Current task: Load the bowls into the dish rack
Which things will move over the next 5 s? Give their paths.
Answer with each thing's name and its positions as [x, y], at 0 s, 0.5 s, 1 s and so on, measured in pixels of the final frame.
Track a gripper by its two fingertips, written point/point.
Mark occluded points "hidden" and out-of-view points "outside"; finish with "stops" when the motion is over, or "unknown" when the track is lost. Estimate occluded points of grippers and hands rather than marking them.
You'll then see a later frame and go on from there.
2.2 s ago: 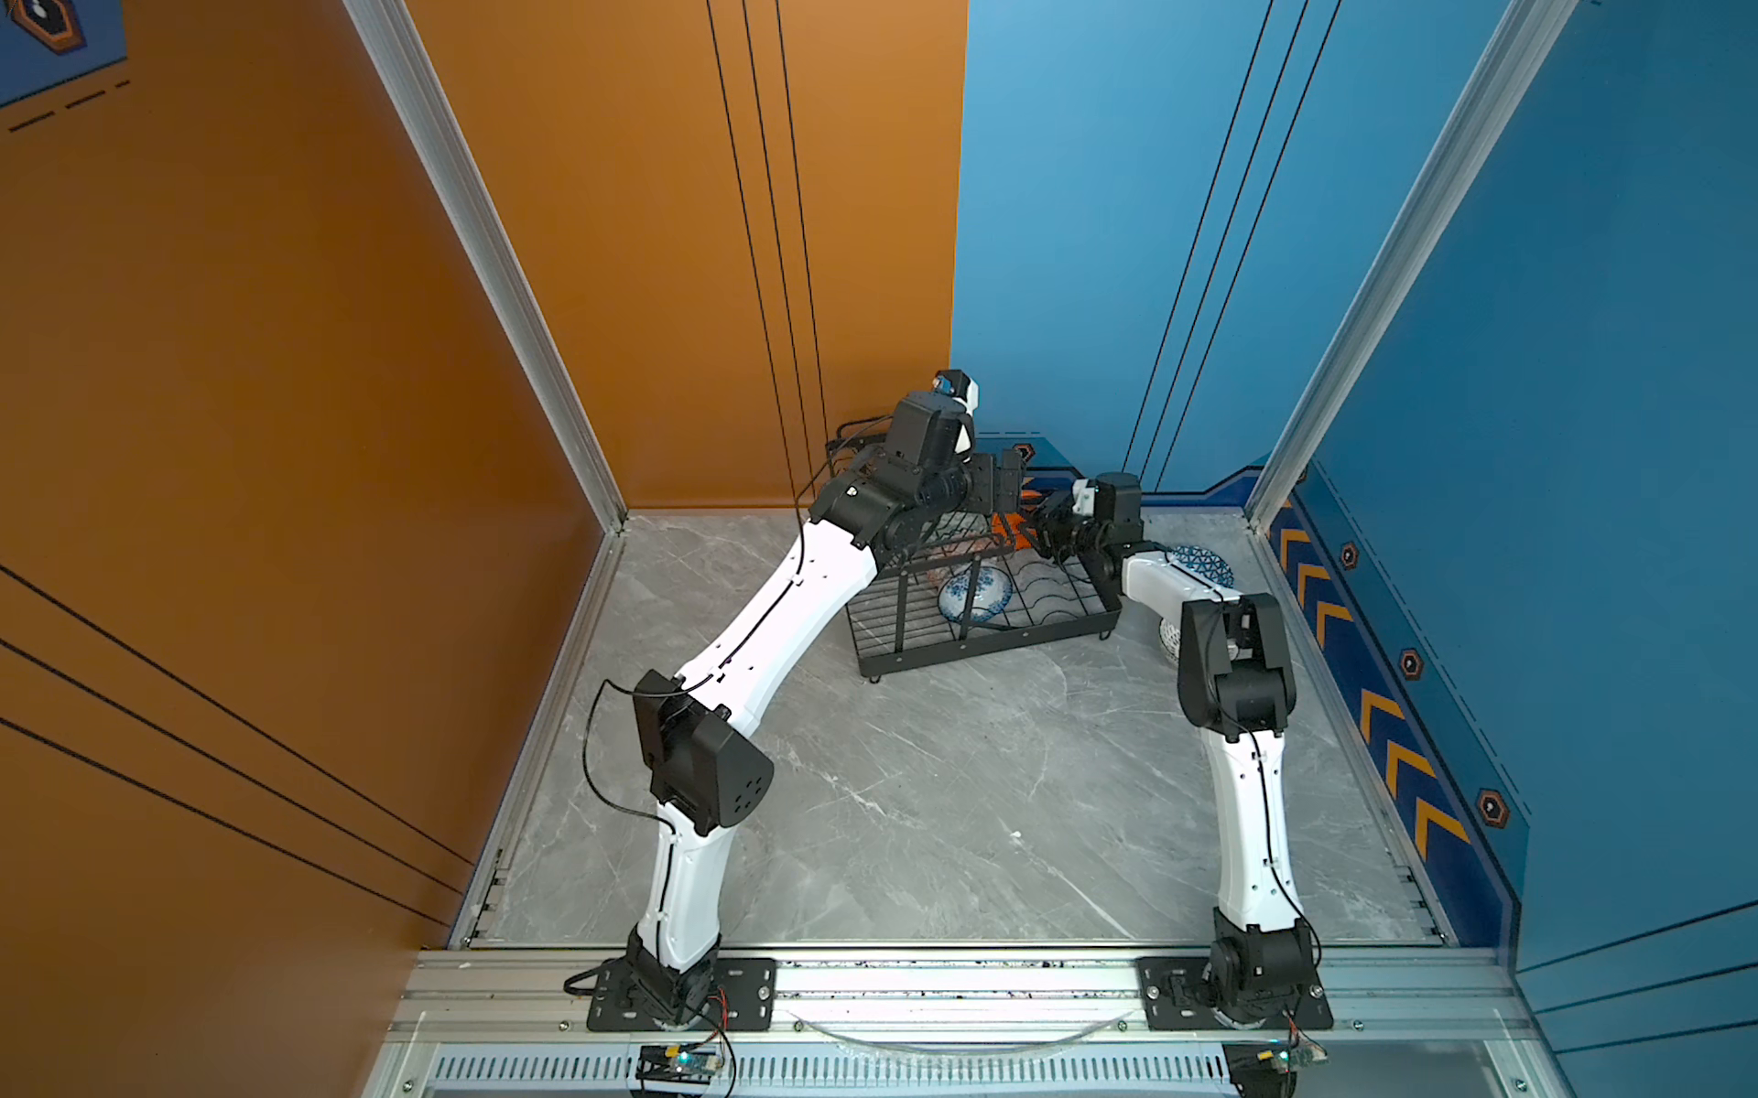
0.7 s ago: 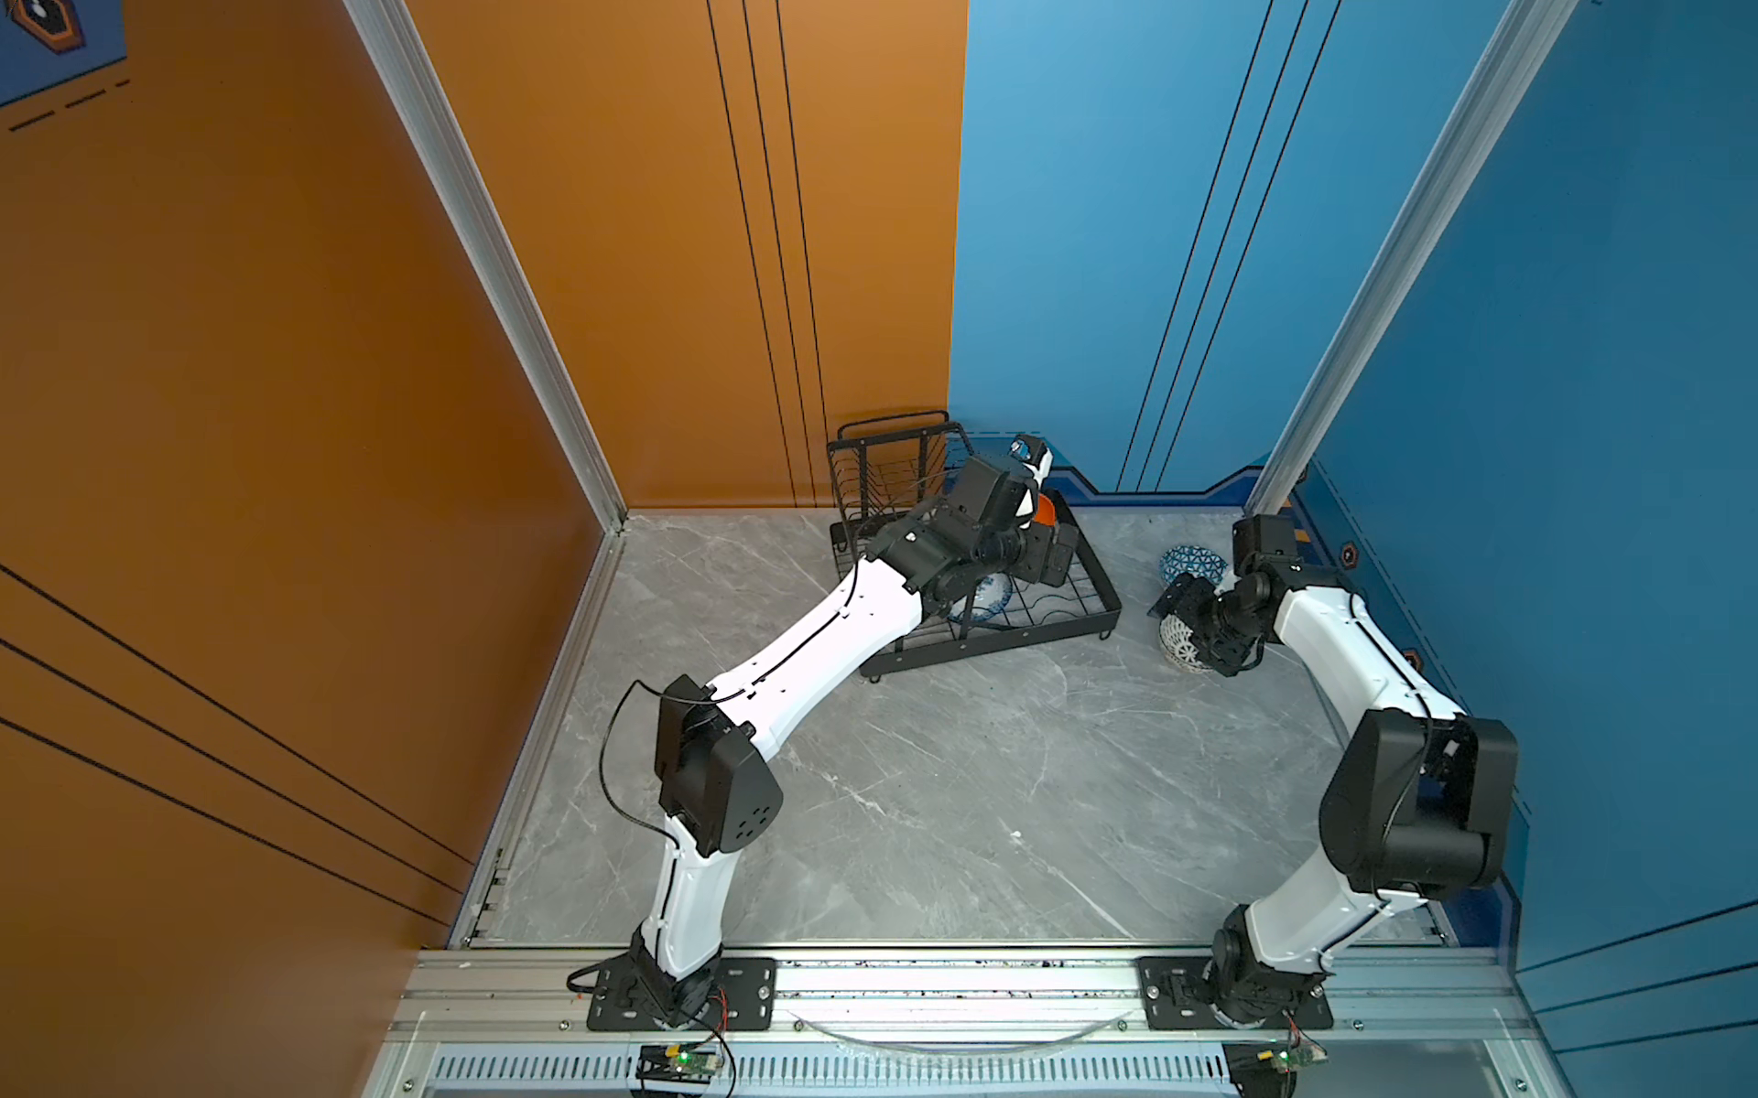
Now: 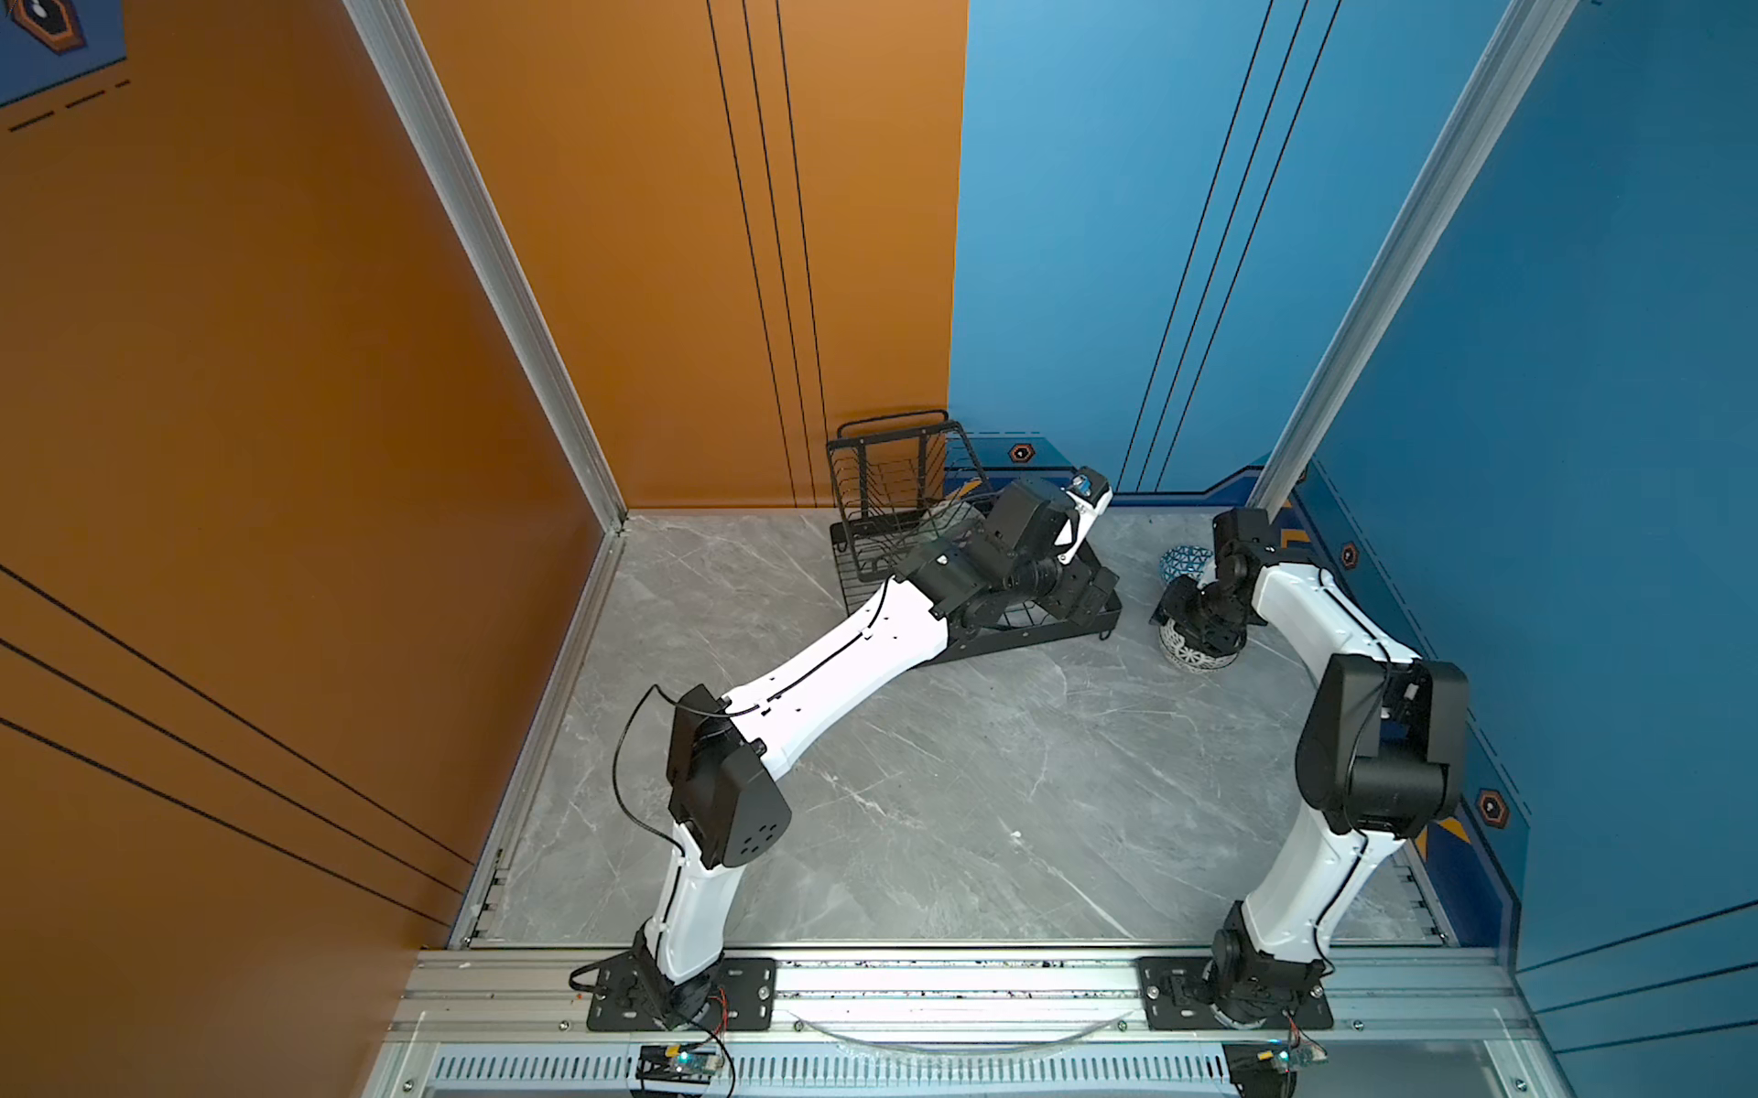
white patterned bowl: [1198, 640] [1198, 642] [1191, 656] [1185, 670] [1119, 693] [1062, 708] stops
robot's left gripper: [1048, 541]/[1112, 584] [1055, 552]/[1116, 599] [1052, 569]/[1112, 618] [1037, 592]/[1100, 639] [972, 636]/[1042, 674] [917, 672]/[991, 693] [918, 674]/[992, 692] [926, 680]/[999, 699] [976, 684]/[1046, 706] [997, 700]/[1067, 706] [997, 709]/[1041, 704]
robot's right gripper: [1152, 621]/[1185, 643] [1152, 646]/[1176, 659] [1157, 649]/[1170, 656] [1151, 654]/[1156, 655] [1077, 677]/[1079, 678] [1021, 700]/[1024, 700] [1007, 705]/[1019, 707] [1014, 693]/[1036, 698] [1075, 659]/[1110, 673] [1097, 643]/[1160, 674] [1111, 648]/[1173, 682]

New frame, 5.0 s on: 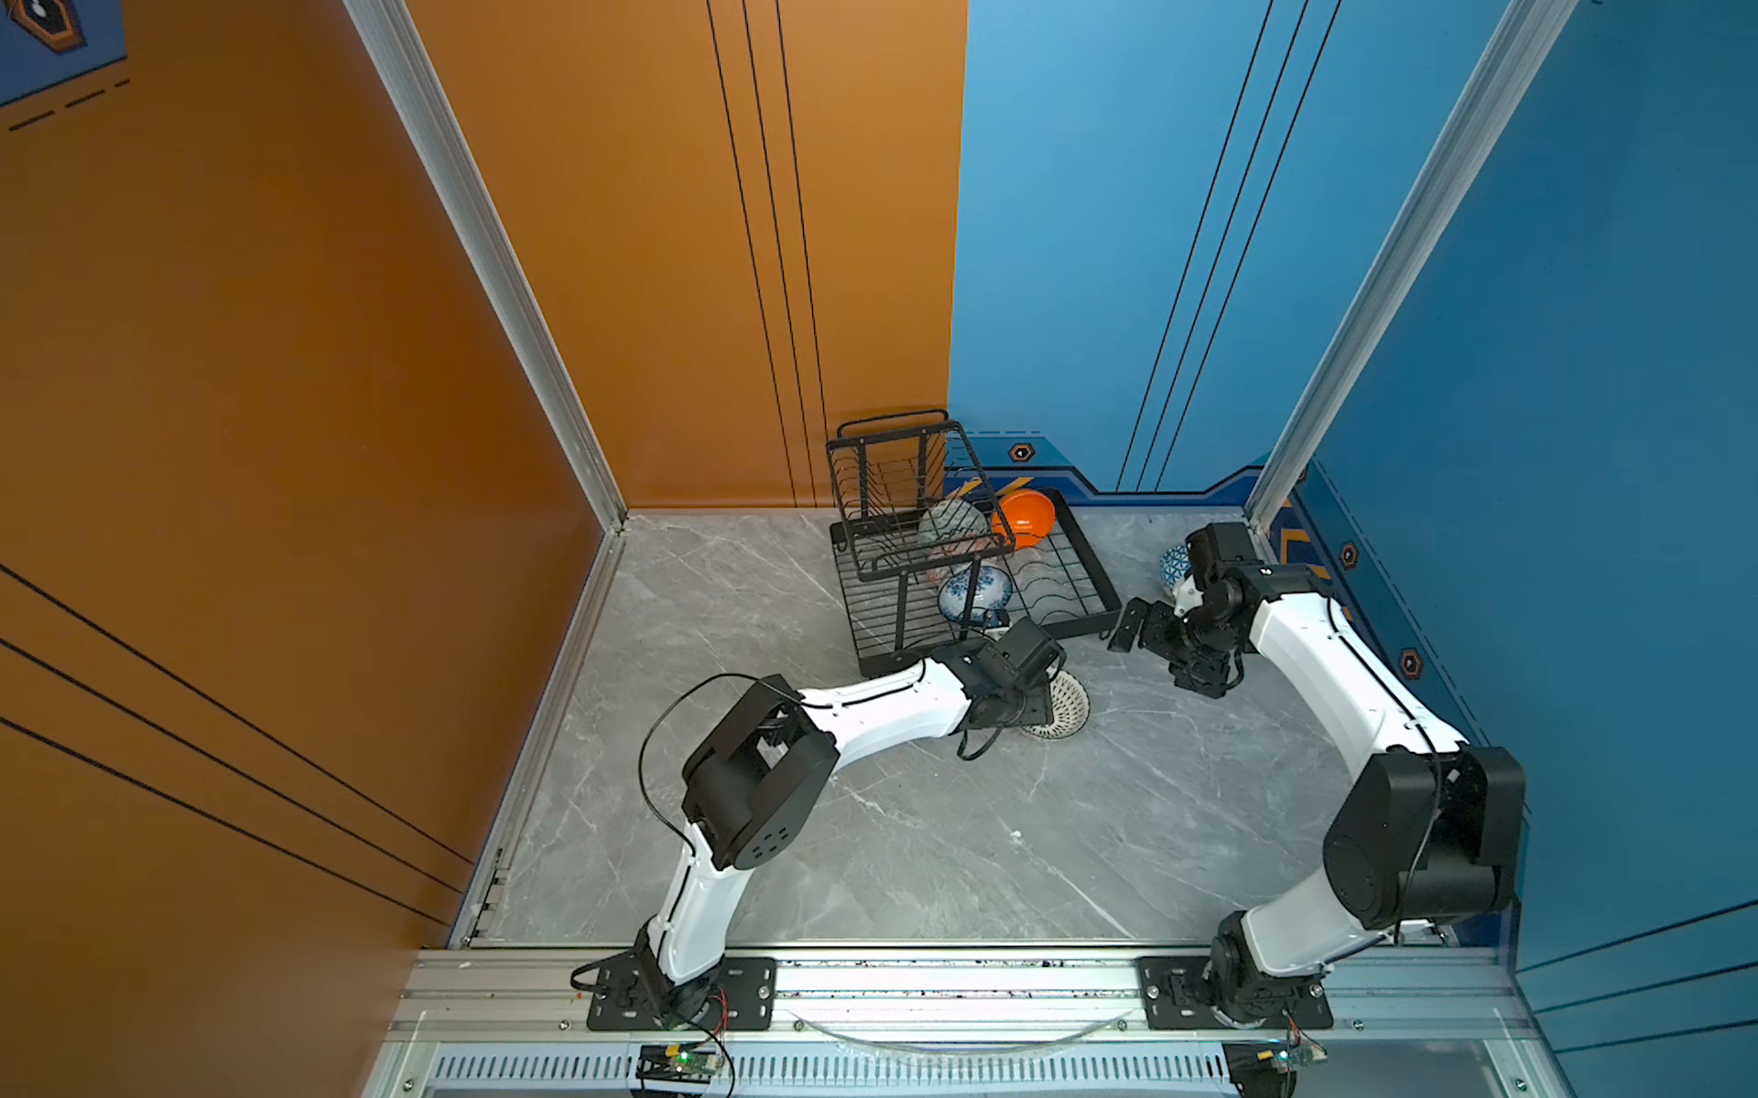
white patterned bowl: [1052, 703] [1054, 705] [1063, 699] [1079, 664] [1115, 562] [1080, 462] [1046, 425] [1029, 423] [1020, 423] [1026, 425] [1043, 420]
robot's left gripper: [996, 707]/[1043, 702] [1008, 718]/[1025, 716] [1019, 715]/[1023, 715] [1032, 662]/[1036, 662] [1071, 553]/[1076, 553] [1032, 449]/[1037, 450] [996, 414]/[1001, 415] [979, 414]/[984, 414] [965, 412]/[971, 412] [920, 400]/[993, 404] [917, 397]/[998, 407]
robot's right gripper: [1111, 648]/[1173, 682] [1110, 646]/[1171, 683] [1115, 644]/[1175, 683] [1130, 583]/[1180, 635] [1176, 486]/[1207, 554] [1163, 367]/[1171, 442] [1053, 341]/[1058, 414] [1027, 358]/[1027, 398] [999, 375]/[999, 381] [1017, 386]/[1017, 391] [1050, 373]/[1049, 377]

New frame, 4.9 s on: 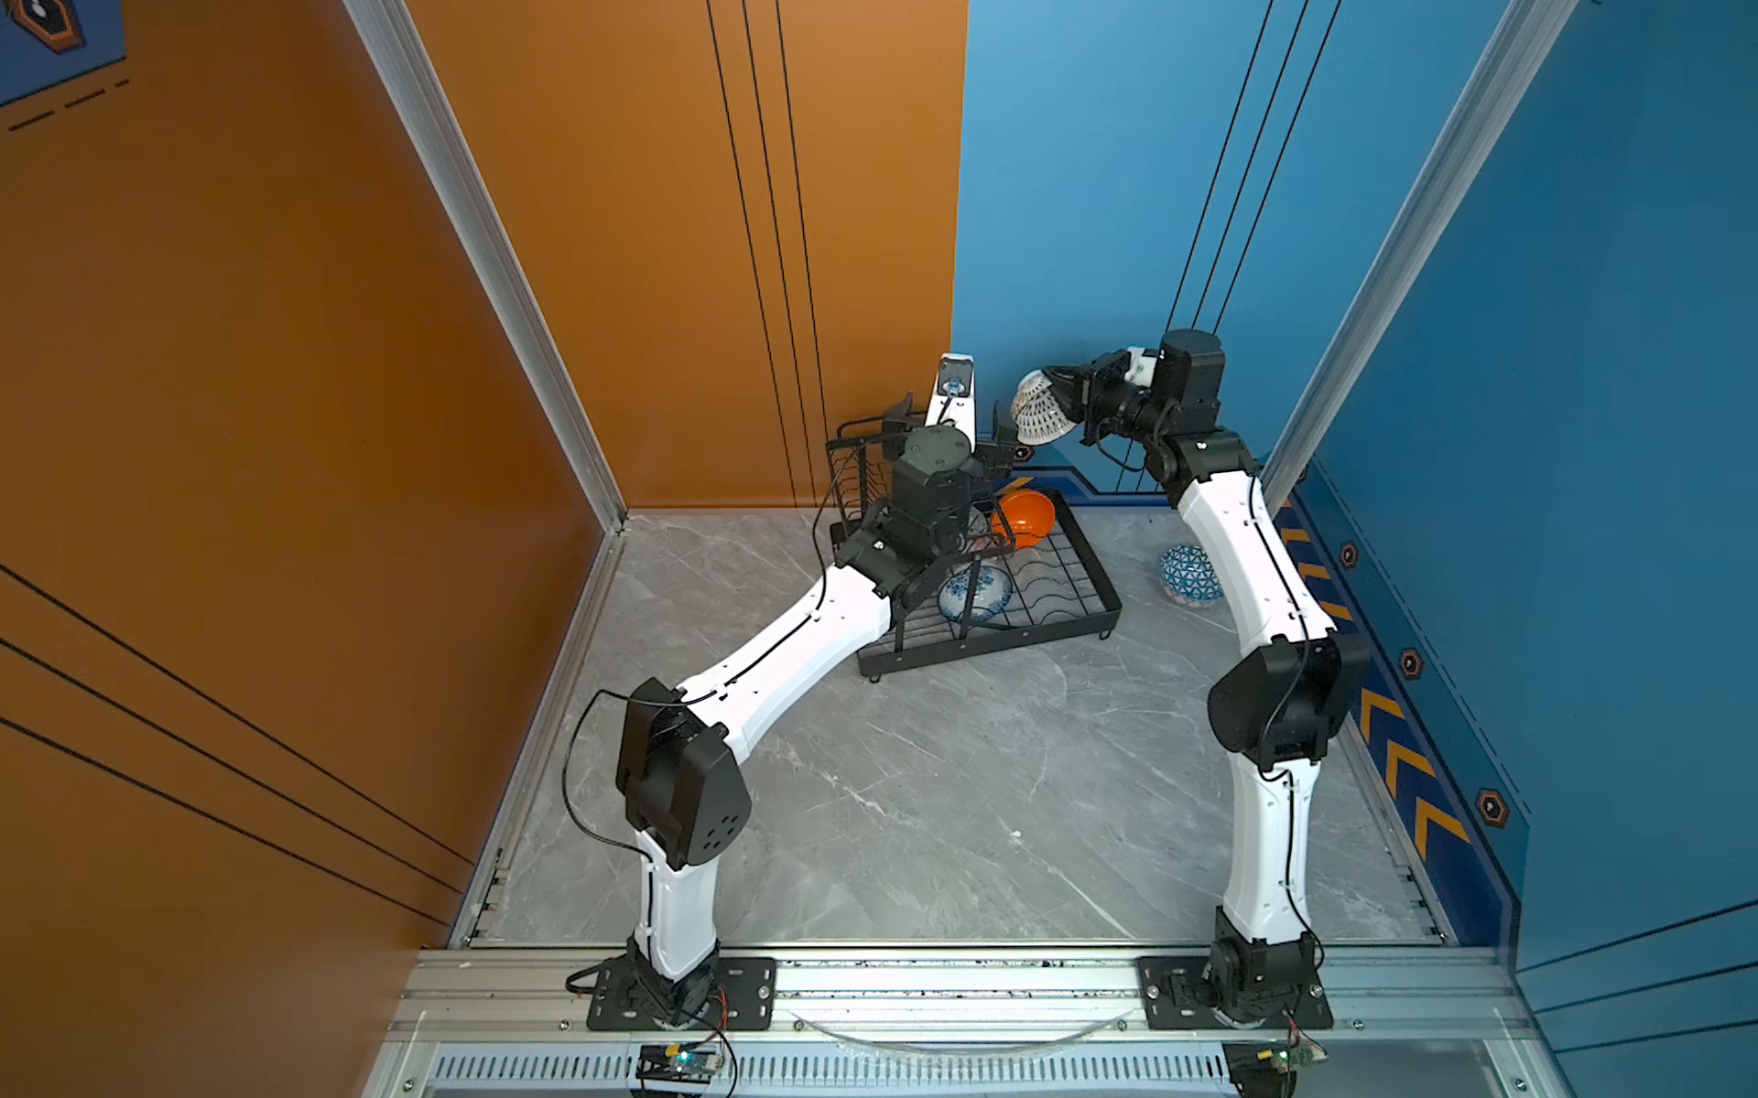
white patterned bowl: [1041, 409] [1053, 489] [1055, 505] [1041, 513] [1033, 524] [1026, 533] [1025, 542] stops
robot's left gripper: [913, 397]/[994, 405] [934, 416]/[1010, 424] [956, 436]/[1028, 445] [960, 435]/[1032, 444] [958, 440]/[1029, 447] [955, 451]/[1026, 458] stops
robot's right gripper: [1046, 372]/[1046, 376] [1056, 468]/[1056, 472] [1061, 478]/[1061, 481] [1045, 485]/[1044, 488] [1035, 498]/[1034, 502] [1027, 510]/[1027, 513] [1027, 516]/[1027, 519] [1032, 522]/[1032, 525] stops

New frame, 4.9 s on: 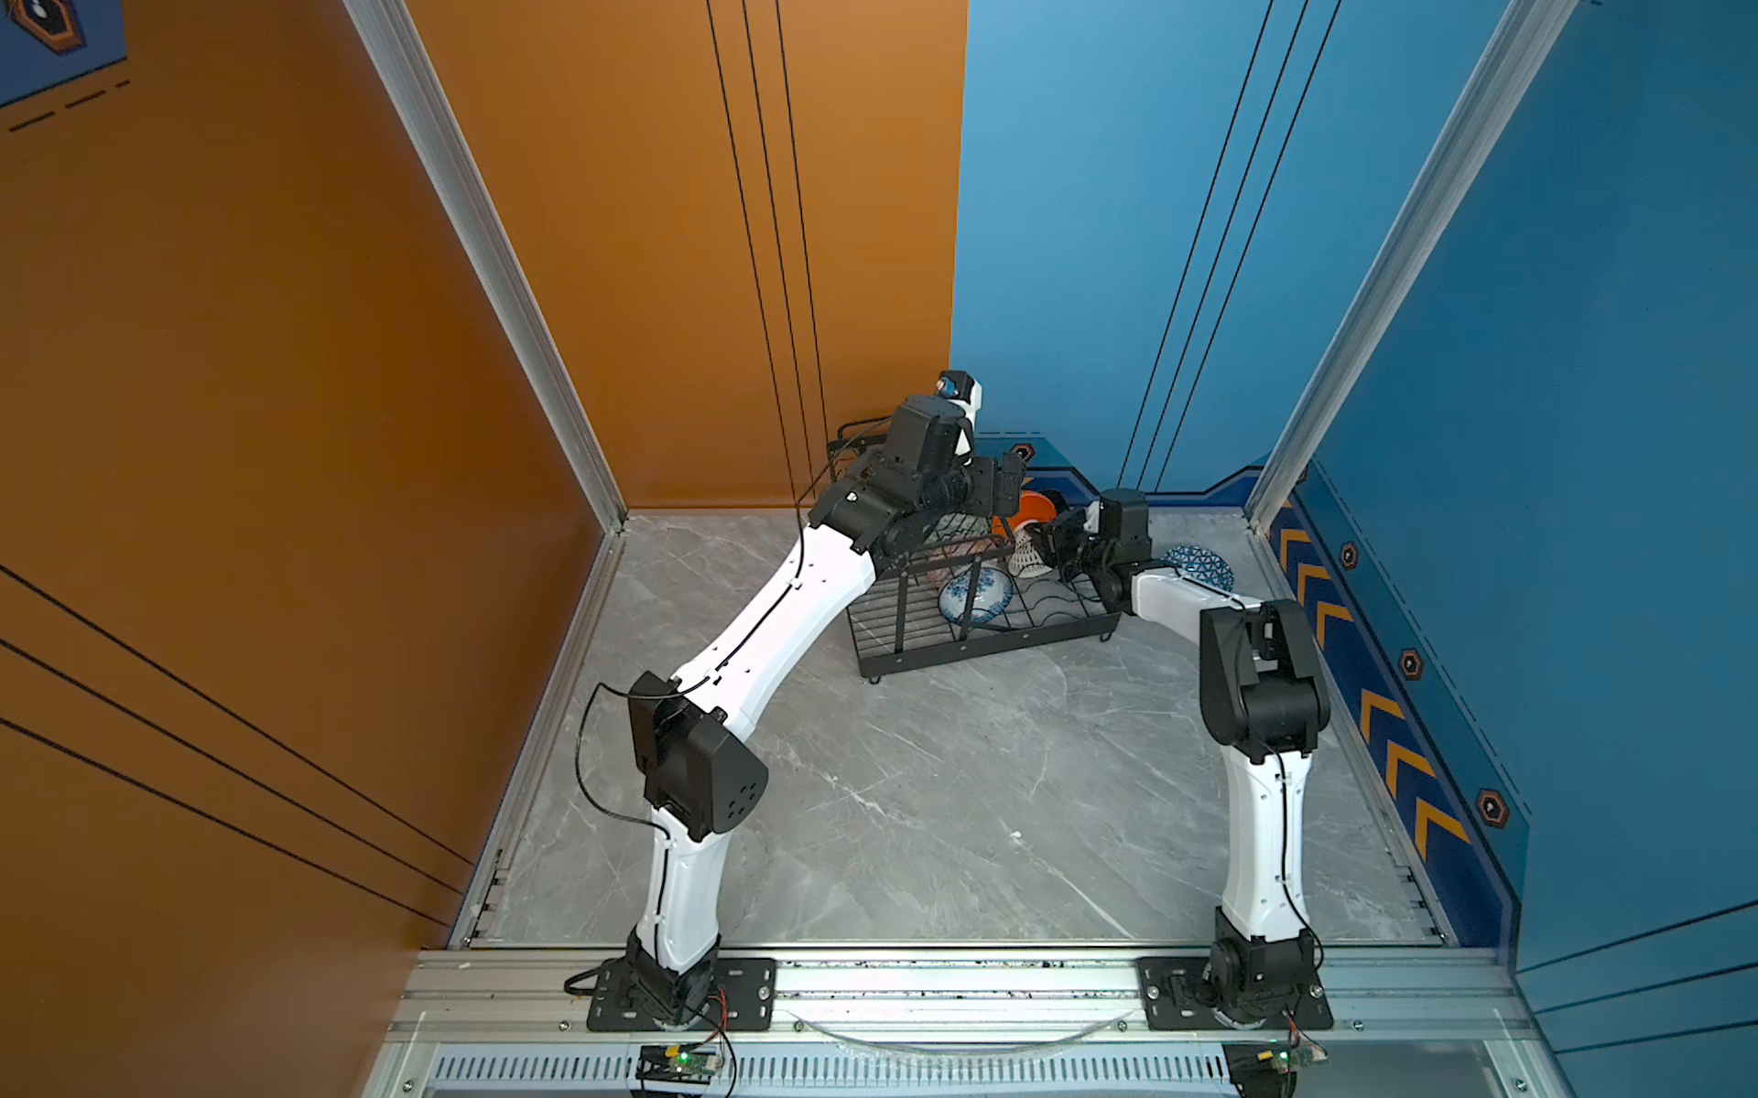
robot's left gripper: [952, 461]/[1022, 469] [953, 467]/[1023, 475] [951, 466]/[1021, 474] [954, 470]/[1025, 479] [954, 473]/[1025, 483] [952, 472]/[1024, 482] [948, 469]/[1020, 482] [976, 441]/[1046, 469] [1015, 473]/[1077, 516] stops
robot's right gripper: [1028, 528]/[1029, 533] [1028, 530]/[1031, 540] [1028, 531]/[1031, 546] [1027, 530]/[1032, 549] [1027, 528]/[1033, 551] [1034, 500]/[1043, 539] [1068, 473]/[1082, 527] [1168, 471]/[1198, 524] [1161, 555]/[1203, 599] [1159, 557]/[1198, 592] [1148, 564]/[1181, 588]

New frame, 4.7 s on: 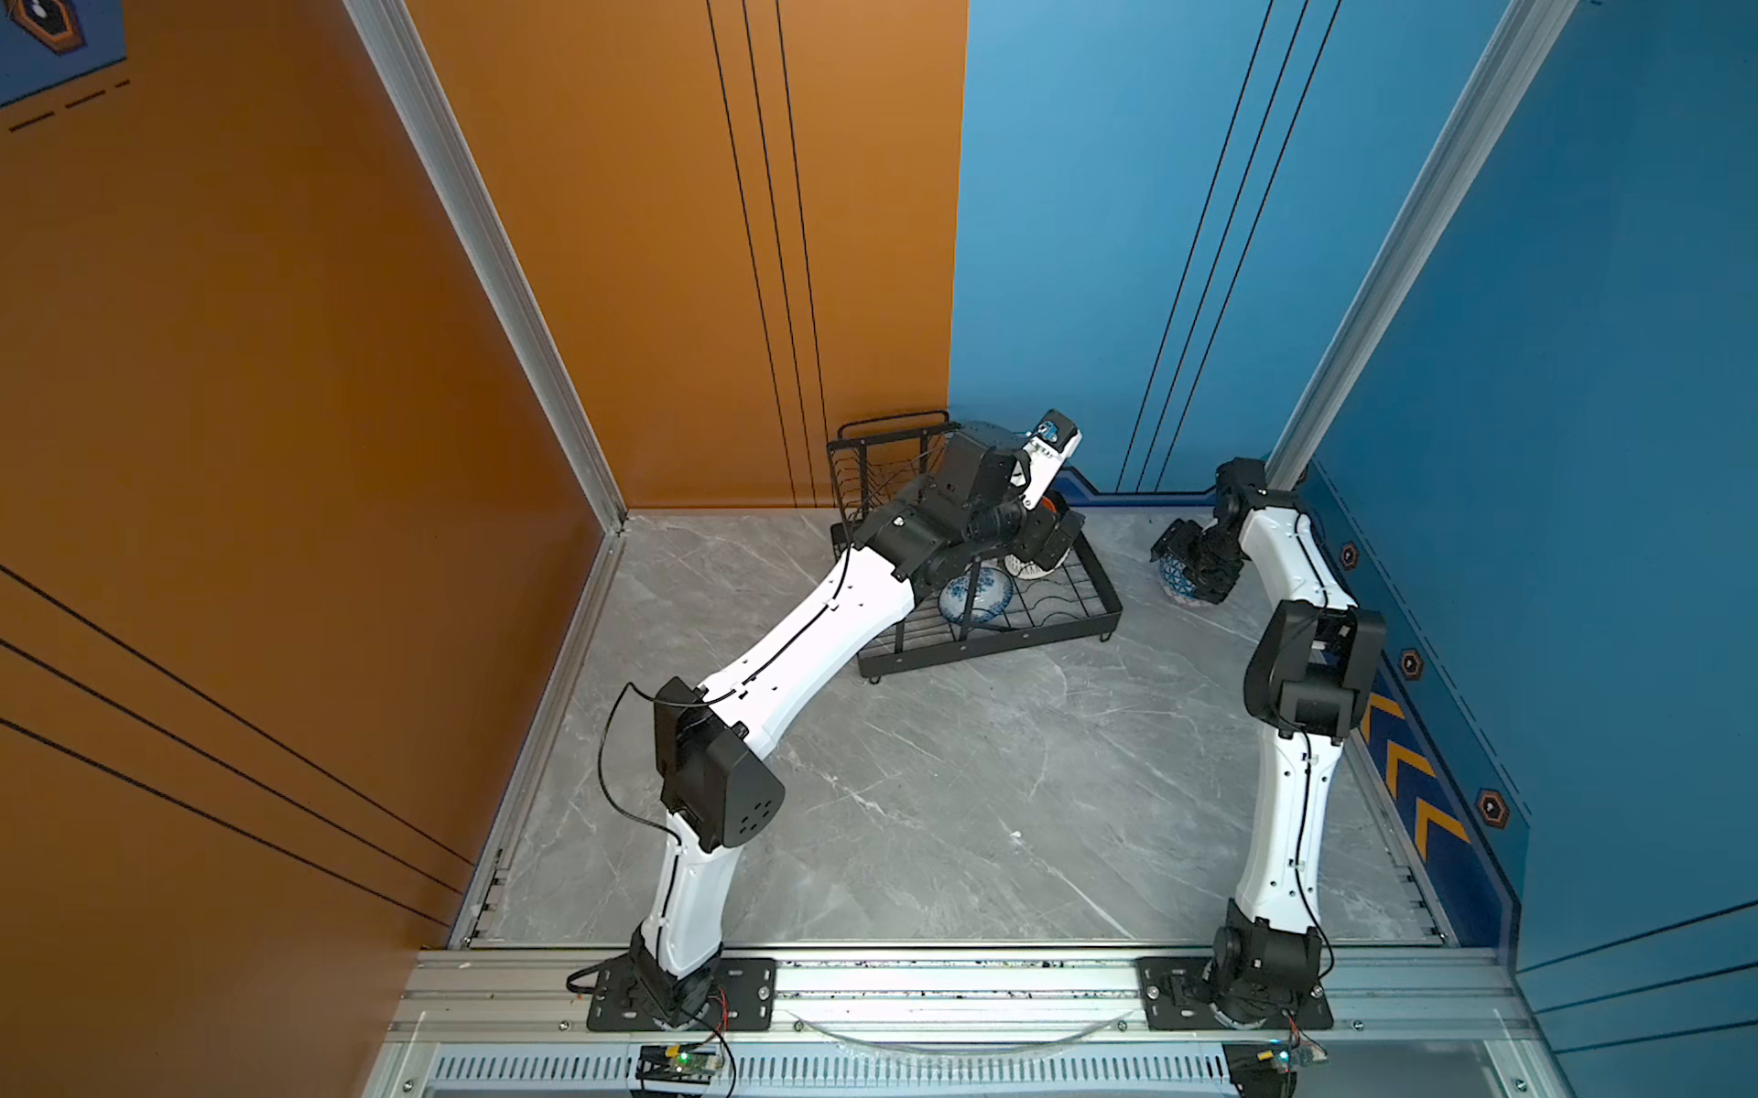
dark blue patterned bowl: [1195, 574] [1202, 582] [1209, 590] [1206, 601] [1188, 622] [1165, 656] [1085, 711] [1060, 722] [1047, 720] stops
robot's left gripper: [1022, 475]/[1082, 522] [1013, 471]/[1073, 516] [1002, 473]/[1063, 515] [1002, 478]/[1064, 519] [989, 492]/[1054, 529] [944, 511]/[1015, 538] [871, 557]/[944, 568] [846, 592]/[921, 596] [847, 607]/[922, 610] [857, 623]/[932, 626] [896, 665]/[968, 679]
robot's right gripper: [1153, 559]/[1192, 592] [1149, 575]/[1177, 594] [1161, 581]/[1171, 587] [1176, 577]/[1180, 580] [1154, 596]/[1157, 597] [1122, 636]/[1125, 637] [1044, 701]/[1047, 702] [1017, 722]/[1021, 721] [1001, 719]/[1013, 717] [989, 712]/[1020, 708] [1027, 671]/[1091, 675]

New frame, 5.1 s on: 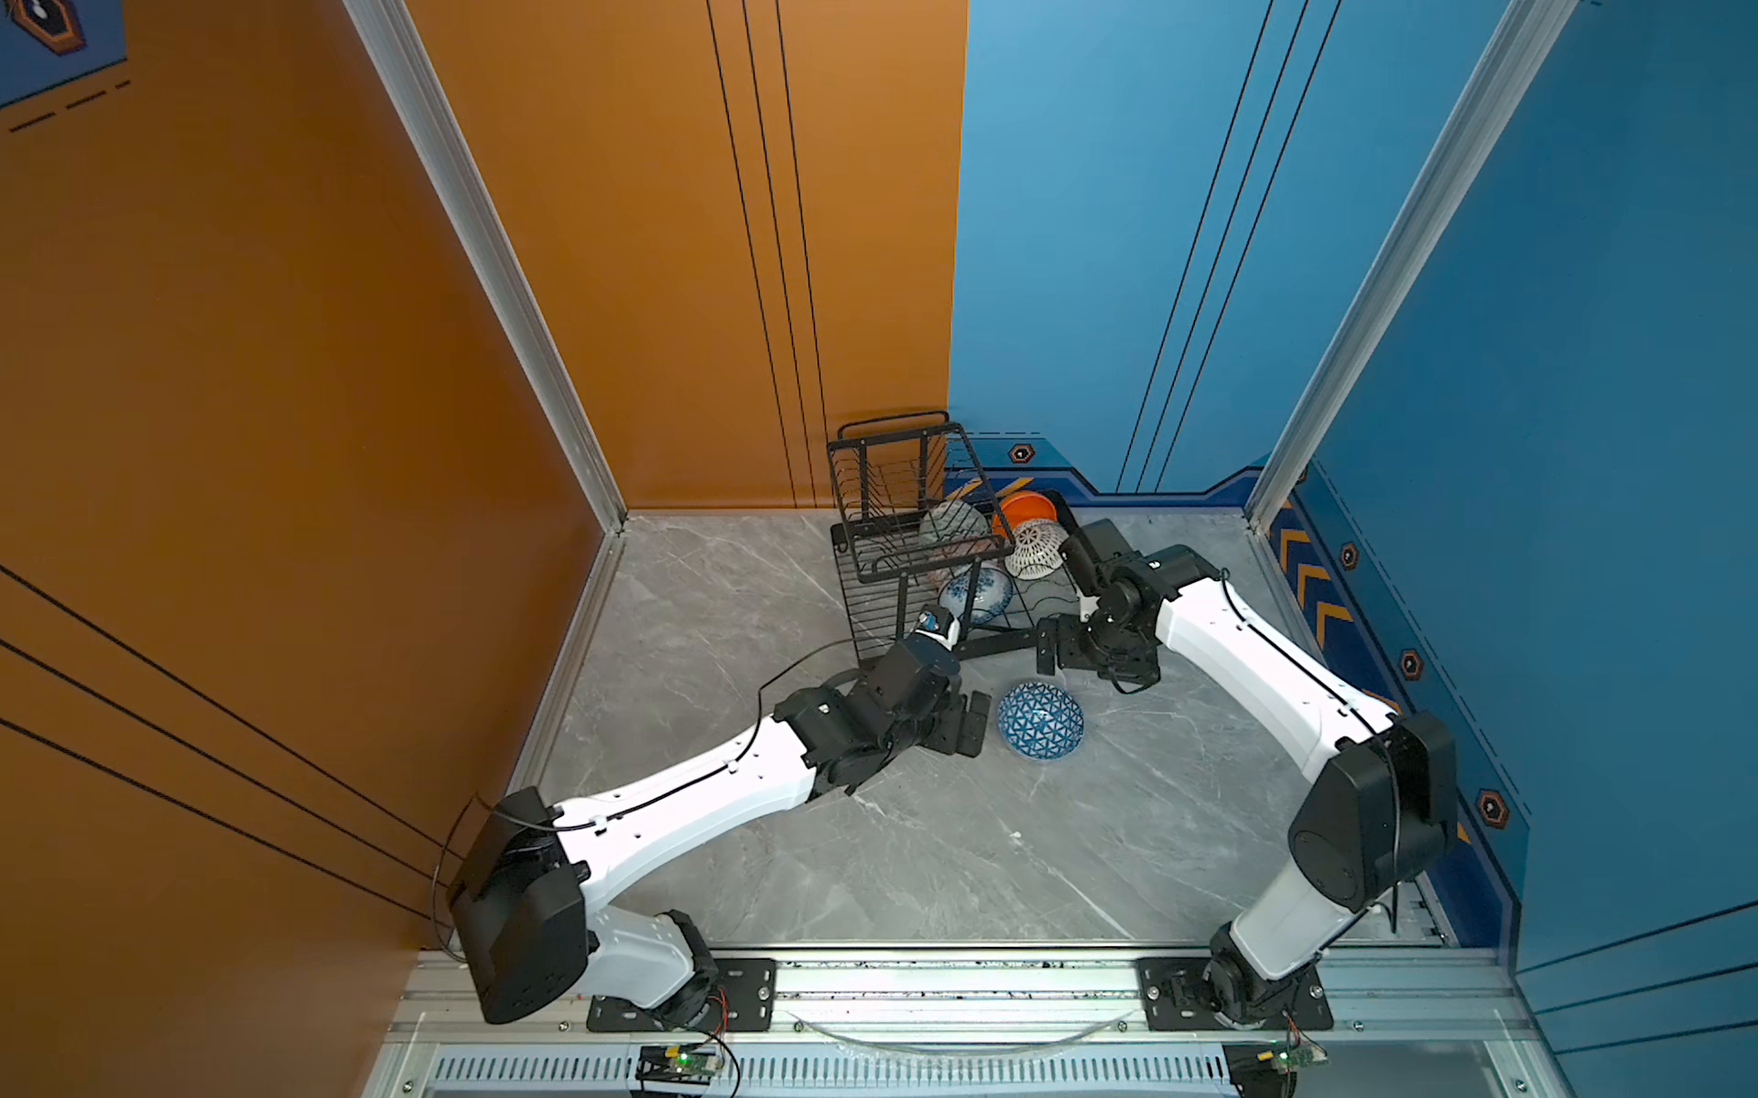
dark blue patterned bowl: [1038, 719] [1042, 721] [1044, 722] [1044, 722] [1055, 696] [1083, 632] [1104, 569] [1104, 510] [1104, 489] stops
robot's left gripper: [917, 688]/[987, 708] [971, 717]/[1037, 730] [987, 726]/[1032, 723] [990, 738]/[1021, 735] [1004, 737]/[1012, 736] [1030, 682]/[1034, 682] [1072, 559]/[1076, 559] [1065, 495]/[1069, 496] [1058, 477]/[1062, 478] stops
robot's right gripper: [1042, 668]/[1114, 675] [1109, 672]/[1184, 693] [1146, 684]/[1218, 720] [1149, 678]/[1219, 716] [1152, 676]/[1220, 716] [1155, 613]/[1217, 659] [1184, 521]/[1220, 585] [1189, 428]/[1195, 500] [1155, 403]/[1146, 469] [1121, 421]/[1113, 466] [1104, 450]/[1103, 453]

